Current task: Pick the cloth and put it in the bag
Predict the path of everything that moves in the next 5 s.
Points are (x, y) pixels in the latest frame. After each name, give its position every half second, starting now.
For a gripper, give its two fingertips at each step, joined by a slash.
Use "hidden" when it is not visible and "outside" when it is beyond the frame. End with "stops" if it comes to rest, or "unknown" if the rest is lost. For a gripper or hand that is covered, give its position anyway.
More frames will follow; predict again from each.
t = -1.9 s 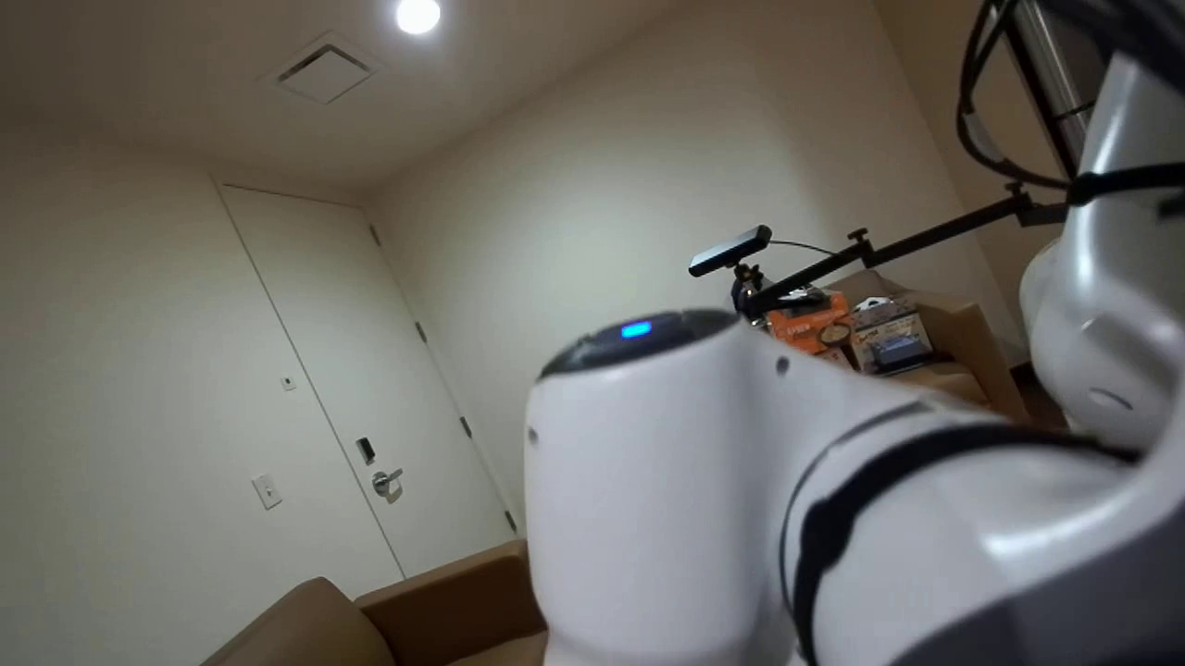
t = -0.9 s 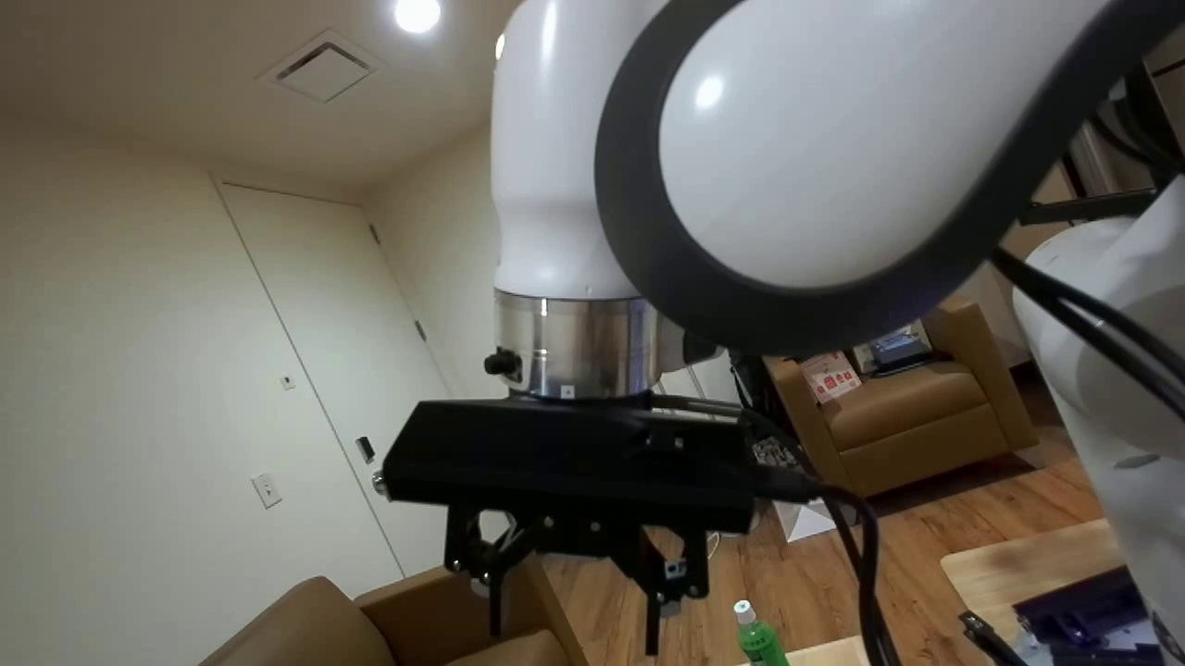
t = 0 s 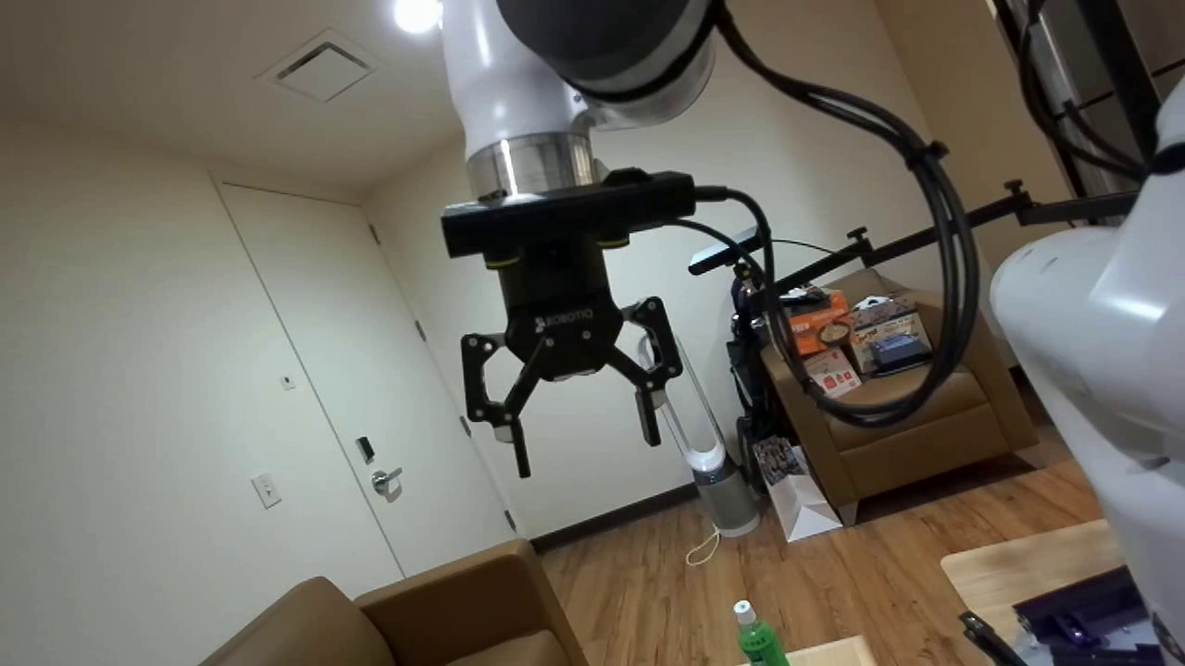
gripper: (648, 442)/(533, 470) (656, 438)/(542, 477) (669, 471)/(568, 526) (667, 490)/(599, 541) (676, 507)/(620, 569) (720, 566)/(712, 656) (817, 633)/outside outside outside outside outside

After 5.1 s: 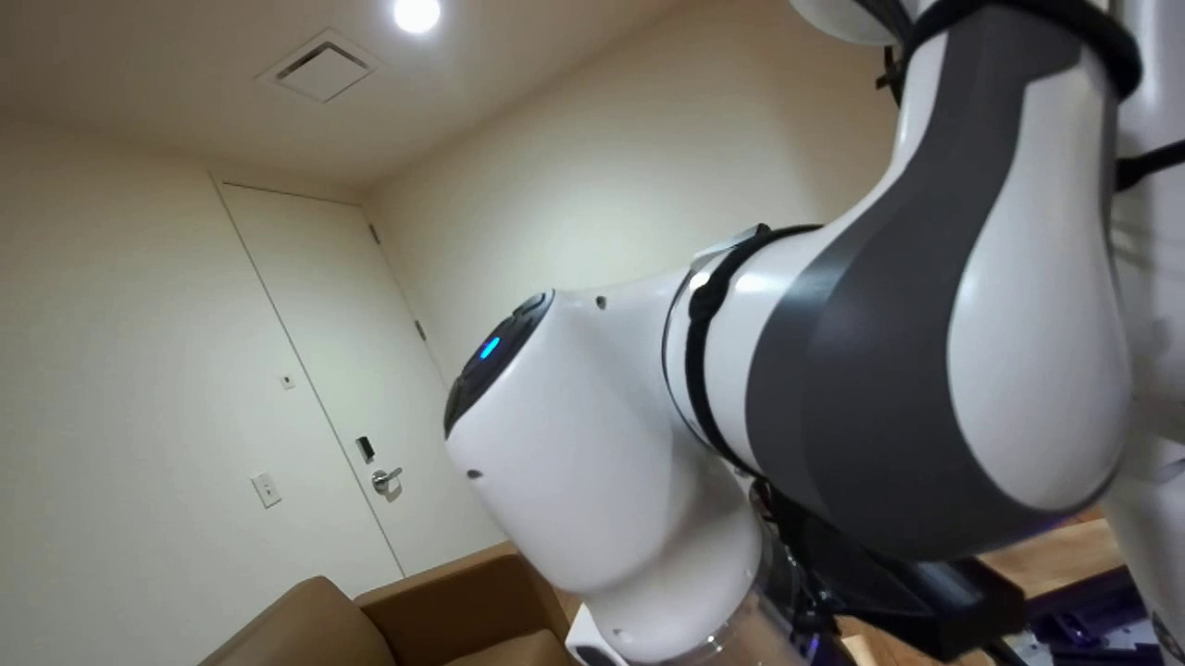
gripper: outside outside outside outside outside (722, 620)/outside (813, 653)/outside outside outside outside outside

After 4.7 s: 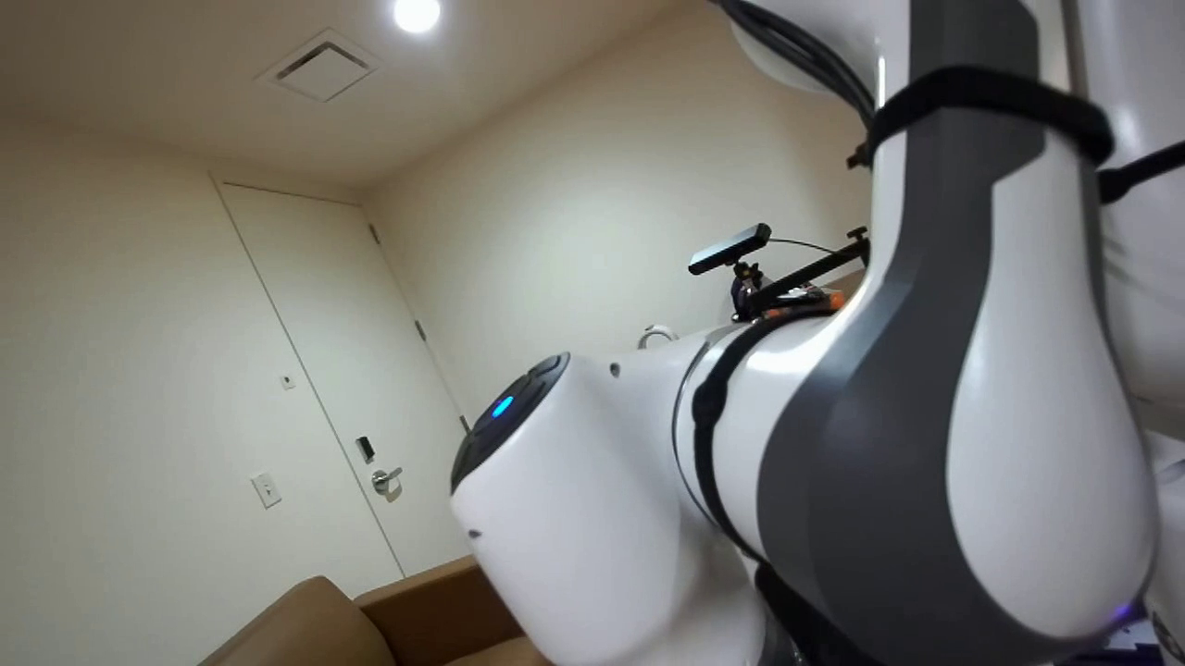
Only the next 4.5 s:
gripper: outside outside outside outside outside outside outside outside outside (607, 626)/outside

